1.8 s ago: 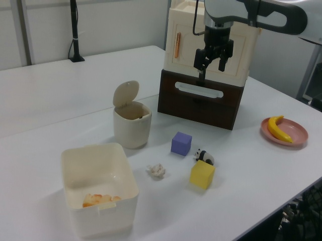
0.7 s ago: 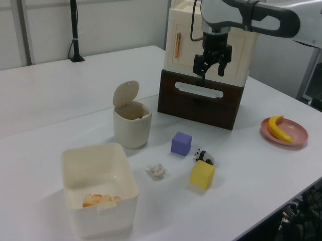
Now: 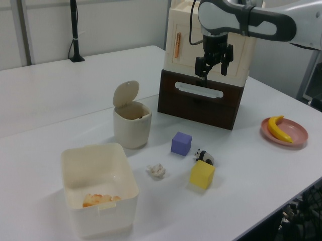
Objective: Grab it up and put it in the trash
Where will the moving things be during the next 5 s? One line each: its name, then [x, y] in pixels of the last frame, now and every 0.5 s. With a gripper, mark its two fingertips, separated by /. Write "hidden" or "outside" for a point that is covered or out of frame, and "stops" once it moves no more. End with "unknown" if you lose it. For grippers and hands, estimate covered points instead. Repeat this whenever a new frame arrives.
gripper: [223, 75]/[205, 85] [220, 76]/[202, 85] [217, 76]/[199, 86] [218, 75]/[199, 85] [199, 85]/[182, 97] [168, 119]/[157, 134] [167, 132]/[160, 148] [172, 142]/[167, 159] [175, 146]/[173, 164] [163, 144]/[162, 162] [158, 155]/[158, 174]

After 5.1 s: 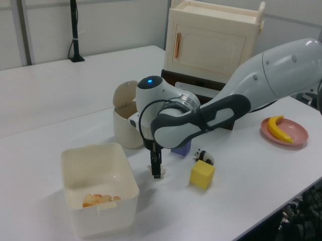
crumpled white paper ball: [156, 171] [156, 171] [156, 171] [157, 170] [155, 165] [160, 127] [168, 99] [169, 93] [153, 101] [142, 107] [137, 105]
gripper: [158, 157]/[157, 176] [156, 159]/[156, 177] [159, 160]/[159, 176] [160, 166]/[159, 174] [158, 167]/[158, 170] [159, 131]/[159, 133] [170, 97]/[169, 99] [172, 92]/[170, 94] [155, 100]/[153, 102] [143, 107]/[142, 109] [139, 103]/[138, 104]

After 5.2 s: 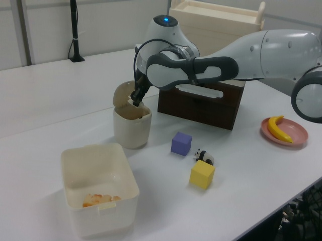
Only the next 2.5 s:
gripper: [138, 103]/[137, 105] [140, 99]/[133, 107] [143, 95]/[132, 108] [170, 79]/[158, 92] [209, 63]/[194, 76] [218, 70]/[201, 81]

